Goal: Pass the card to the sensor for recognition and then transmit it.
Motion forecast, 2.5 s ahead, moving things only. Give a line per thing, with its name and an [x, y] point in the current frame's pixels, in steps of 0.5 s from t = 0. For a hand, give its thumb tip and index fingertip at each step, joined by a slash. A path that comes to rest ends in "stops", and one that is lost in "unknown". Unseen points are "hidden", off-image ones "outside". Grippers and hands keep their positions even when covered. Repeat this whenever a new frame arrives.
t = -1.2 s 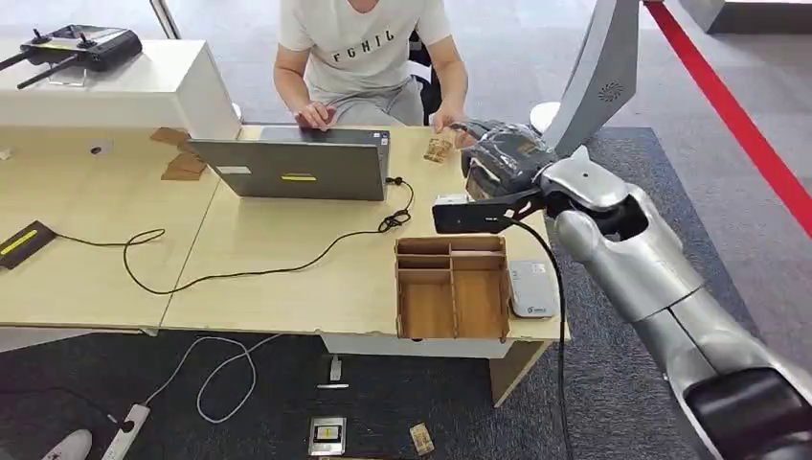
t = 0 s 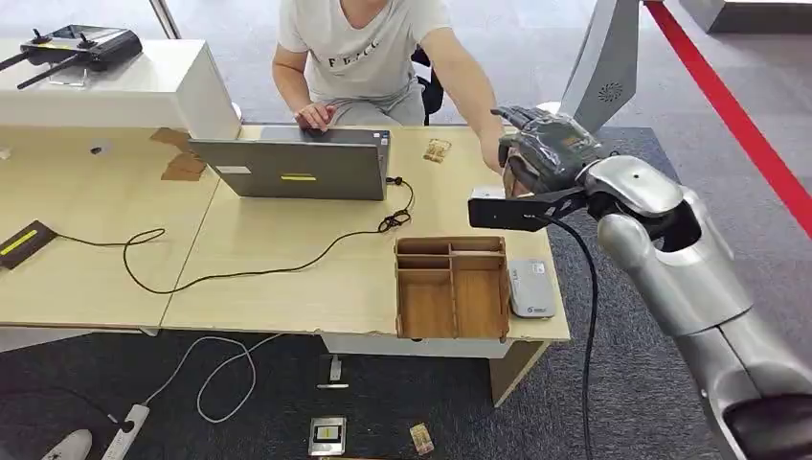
small tan card: [514, 179] [486, 136] [442, 142] [439, 149] stops
five-fingered robot hand: [504, 164]/[491, 111] [511, 147]/[478, 128] [591, 174]/[559, 149] [750, 277]/[730, 249] outside outside
human hand on the right: [502, 170]/[511, 180] [478, 128]/[487, 133] [441, 133]/[450, 143] [429, 143]/[440, 153] [423, 147]/[435, 158] [422, 147]/[434, 159]

